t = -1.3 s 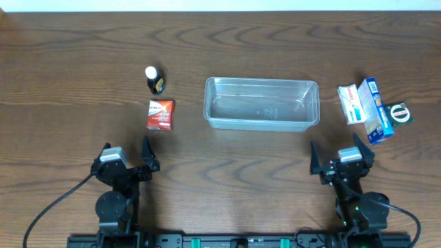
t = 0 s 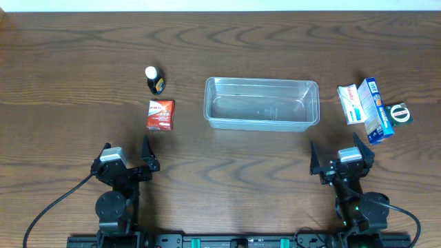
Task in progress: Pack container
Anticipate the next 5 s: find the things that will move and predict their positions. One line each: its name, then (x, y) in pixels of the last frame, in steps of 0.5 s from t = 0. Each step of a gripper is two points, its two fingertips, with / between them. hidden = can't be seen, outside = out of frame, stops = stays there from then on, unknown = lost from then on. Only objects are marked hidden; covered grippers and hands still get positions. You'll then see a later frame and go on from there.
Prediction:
robot's right gripper: (313, 143)/(351, 135) (313, 143)/(351, 135) (313, 143)/(351, 135) (313, 143)/(351, 135) (313, 143)/(351, 135) (315, 138)/(354, 129) (330, 115)/(375, 106) (351, 99)/(396, 86) (363, 102)/(402, 91) (382, 90)/(423, 84) (370, 94)/(403, 91)

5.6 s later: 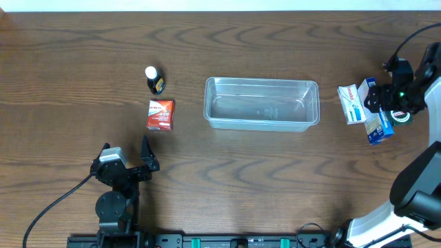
blue KoolFever box: (376, 111) (376, 111) (376, 111) (376, 111) (376, 111) (376, 111) (376, 111) (376, 111) (377, 110) (379, 102) (372, 86)
robot's right gripper: (366, 104)/(394, 102) (368, 105)/(390, 104) (362, 108)/(383, 106) (368, 109)/(384, 107) (368, 109)/(385, 107) (370, 108)/(383, 107) (373, 107)/(381, 106) (372, 107)/(383, 106) (373, 106)/(381, 106) (382, 98)/(385, 97) (380, 74)/(382, 73)

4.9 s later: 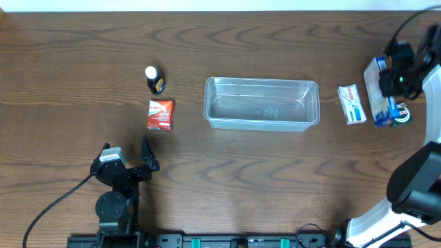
blue KoolFever box: (381, 92) (333, 64) (299, 61) (285, 76) (283, 84) (283, 88) (283, 90) stops
robot's right gripper: (382, 85)/(384, 84) (344, 45)/(346, 44) (292, 61)/(293, 59) (282, 79)/(283, 76) (280, 83)/(280, 81) (280, 89)/(280, 87) (278, 91)/(278, 89) stops

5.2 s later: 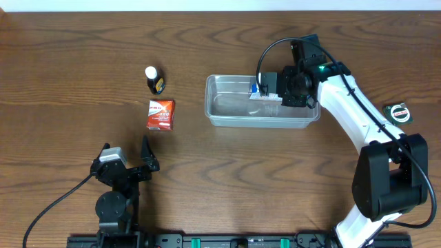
blue KoolFever box: (283, 92) (282, 90) (281, 90) (281, 90) (281, 90) (281, 90) (281, 95) (281, 104) stops
robot's right gripper: (280, 92)/(280, 90) (279, 104)/(286, 73) (275, 85)/(292, 57) (289, 62)/(289, 62) (287, 74)/(287, 74) (287, 73)/(287, 73) (286, 76)/(286, 76) (288, 87)/(288, 87) (284, 87)/(284, 87) (263, 89)/(263, 89) (242, 96)/(242, 96)

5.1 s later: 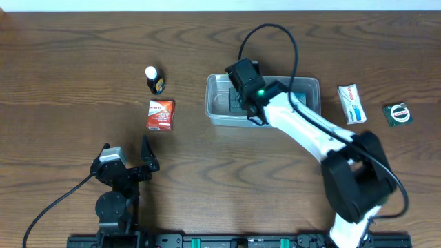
robot's right gripper: (242, 100)/(242, 100) (244, 104)/(244, 104) (250, 102)/(250, 102) (262, 74)/(262, 74) (344, 87)/(344, 87) (331, 107)/(331, 107) (325, 106)/(325, 106) (325, 99)/(325, 99) stops

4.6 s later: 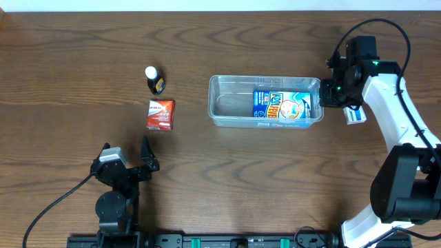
white Panadol box: (351, 104) (351, 104) (351, 104) (351, 104) (351, 104) (351, 104) (350, 105) (318, 92) (287, 78) (270, 94) (275, 101)
robot's right gripper: (325, 100)/(325, 100) (324, 100)/(324, 100) (328, 100)/(331, 100) (347, 94)/(365, 93) (351, 100)/(370, 98) (340, 114)/(357, 111) (341, 114)/(355, 113) (356, 82)/(370, 80) (294, 84)/(304, 74) (278, 109)/(284, 96) (285, 110)/(289, 97)

